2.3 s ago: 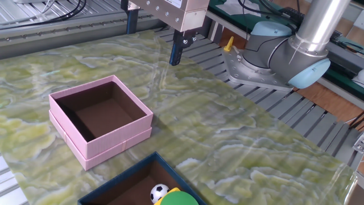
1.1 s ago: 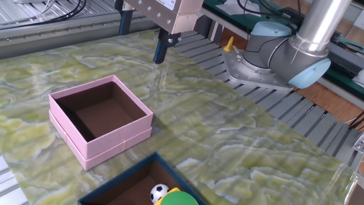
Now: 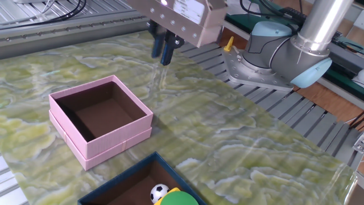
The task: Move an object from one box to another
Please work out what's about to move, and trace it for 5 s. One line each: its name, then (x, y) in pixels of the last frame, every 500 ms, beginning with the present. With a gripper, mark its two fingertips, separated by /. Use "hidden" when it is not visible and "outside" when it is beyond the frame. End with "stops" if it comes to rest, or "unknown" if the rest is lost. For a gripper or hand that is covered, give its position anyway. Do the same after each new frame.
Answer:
robot gripper: (155, 56)/(164, 64) (162, 65)/(173, 73) (168, 73)/(180, 81) (171, 76)/(184, 84) (171, 75)/(184, 82) (171, 76)/(184, 83) (171, 78)/(184, 85) (173, 67)/(186, 75) (175, 56)/(190, 64) (173, 51)/(193, 61) (168, 62)/(187, 73)

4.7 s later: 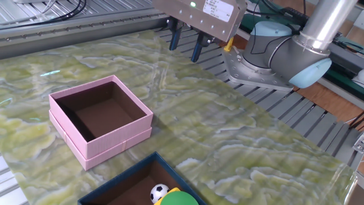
robot gripper: (172, 50)/(194, 61) (166, 71)/(183, 81) (168, 79)/(183, 87) (154, 81)/(181, 97) (135, 110)/(164, 128) (118, 152)/(147, 177) (112, 167)/(140, 193) (108, 175)/(136, 202) (105, 184)/(134, 204) (110, 194)/(140, 204) (111, 199)/(141, 204)

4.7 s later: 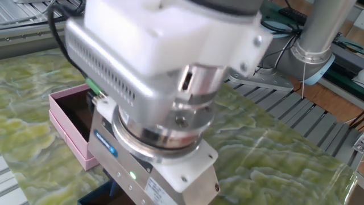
robot gripper: (113, 196)/(143, 204) (110, 201)/(140, 204) (108, 204)/(138, 204) (107, 204)/(138, 204) (106, 204)/(137, 204) (106, 204)/(136, 204) (105, 204)/(134, 204) (107, 204)/(133, 204) (111, 204)/(135, 204) (116, 204)/(141, 204) (120, 200)/(146, 204)

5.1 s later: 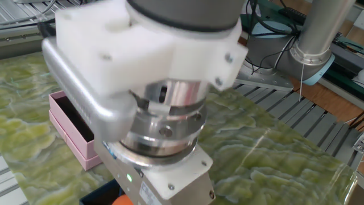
small orange basketball: (127, 204) (125, 198) (115, 162) (105, 127) (99, 110) (96, 99) (98, 99) (98, 117) (95, 134) (94, 136) (94, 136)
robot gripper: (121, 199)/(147, 204) (118, 181)/(143, 204) (107, 147)/(133, 170) (96, 113)/(123, 135) (89, 96)/(116, 116) (84, 86)/(114, 104) (84, 87)/(117, 102) (83, 89)/(124, 102) (81, 89)/(132, 103) (87, 96)/(138, 112) (107, 120)/(151, 141)

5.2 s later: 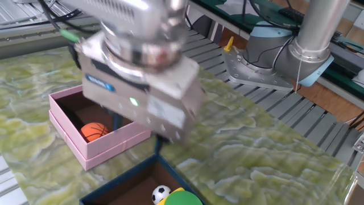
robot gripper: (116, 132)/(157, 154) (125, 163)/(169, 190) (134, 181)/(181, 204) (150, 190)/(199, 204) (160, 195)/(209, 204) (161, 197)/(210, 204) (157, 194)/(205, 204) (157, 192)/(204, 204) (158, 194)/(205, 204) (159, 196)/(205, 204) (162, 198)/(202, 204)

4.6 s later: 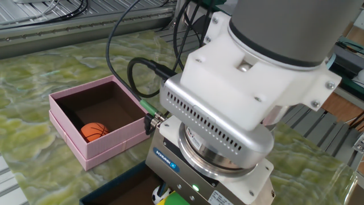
green and yellow toy: (181, 202) (181, 203) (181, 203) (181, 203) (180, 204) (179, 204) (178, 204) (176, 204) (174, 204) (174, 204) (173, 200)
robot gripper: (159, 196)/(205, 204) (163, 198)/(201, 204) (166, 200)/(198, 204) (165, 200)/(197, 204) (164, 200)/(195, 204) (163, 200)/(194, 204) (162, 201)/(192, 204) (160, 201)/(191, 204) (157, 202)/(189, 204) (159, 200)/(189, 204) (163, 191)/(192, 204)

